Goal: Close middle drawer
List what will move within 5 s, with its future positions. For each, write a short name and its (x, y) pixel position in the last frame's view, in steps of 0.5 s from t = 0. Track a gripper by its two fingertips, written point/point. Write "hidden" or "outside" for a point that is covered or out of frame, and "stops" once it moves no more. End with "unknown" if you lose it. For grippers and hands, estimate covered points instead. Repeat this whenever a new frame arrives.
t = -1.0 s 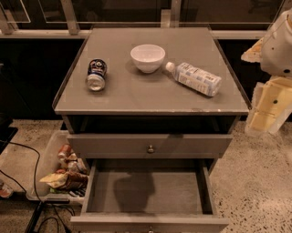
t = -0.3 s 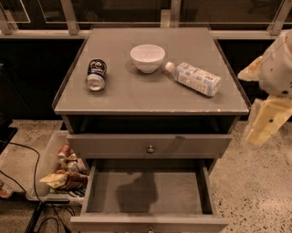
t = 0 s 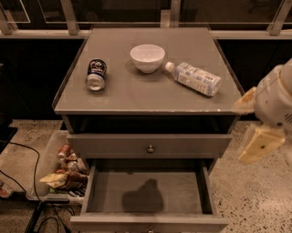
robot gripper with tan fingers: (232, 108)/(239, 161) (225, 150)/(229, 171) (227, 157)/(227, 165) (217, 168)/(218, 175) (208, 179)/(208, 185) (202, 189)/(202, 195) (201, 199)/(201, 205) (199, 210)/(200, 215) (195, 221)/(195, 226) (183, 229)/(184, 231) (177, 231)/(178, 231)

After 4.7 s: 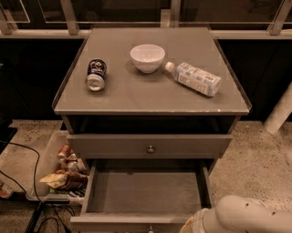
gray drawer with metal knob: (150, 193) (150, 193) (150, 193) (150, 193) (150, 193) (150, 190) (150, 183) (149, 177) (149, 175) (150, 170) (150, 168)
robot gripper with tan fingers: (180, 231)/(181, 231) (176, 231)/(177, 231) (174, 231)/(176, 231) (174, 231)/(176, 231) (174, 230)/(176, 231) (176, 223)/(177, 231) (177, 218)/(177, 231) (178, 217)/(178, 230) (180, 213)/(179, 219) (180, 202)/(180, 206) (180, 194)/(179, 201)

